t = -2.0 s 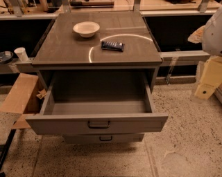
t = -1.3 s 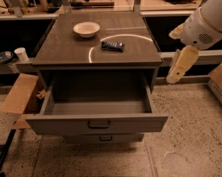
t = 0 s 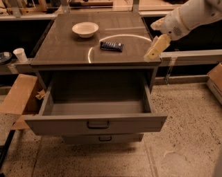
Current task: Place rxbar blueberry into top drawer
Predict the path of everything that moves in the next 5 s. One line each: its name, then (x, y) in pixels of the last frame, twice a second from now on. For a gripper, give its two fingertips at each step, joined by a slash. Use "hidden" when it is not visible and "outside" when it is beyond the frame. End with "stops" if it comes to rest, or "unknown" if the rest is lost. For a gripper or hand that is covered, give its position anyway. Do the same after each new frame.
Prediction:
robot gripper: (147, 59)/(152, 26) (141, 56)/(147, 25) (132, 54)/(140, 25) (122, 52)/(132, 25) (111, 51)/(124, 26) (110, 52)/(125, 28) (109, 53)/(125, 31) (108, 53)/(123, 33) (108, 49)/(117, 37) (108, 47)/(112, 40) (106, 46)/(108, 39)

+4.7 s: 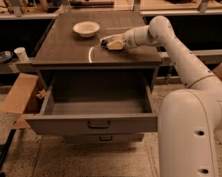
blue rxbar snack bar: (112, 45) (107, 44) (98, 44) (97, 50) (96, 55) (95, 65) (94, 83) (93, 85) (97, 92) (102, 98) (105, 97)
robot gripper: (108, 46)/(110, 40) (103, 46)/(105, 39) (94, 46)/(98, 38) (93, 52)/(96, 43) (92, 59)/(94, 48) (91, 69)/(93, 57) (90, 87)/(92, 75) (90, 90)/(91, 78) (93, 96)/(95, 85) (97, 101)/(101, 91) (100, 101)/(104, 92)

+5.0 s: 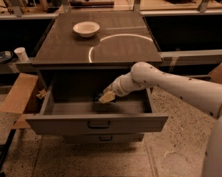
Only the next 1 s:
blue rxbar snack bar: (105, 97) (106, 98) (108, 101)
robot gripper: (100, 101)/(104, 92) (101, 100)/(106, 90) (101, 99)/(109, 86)

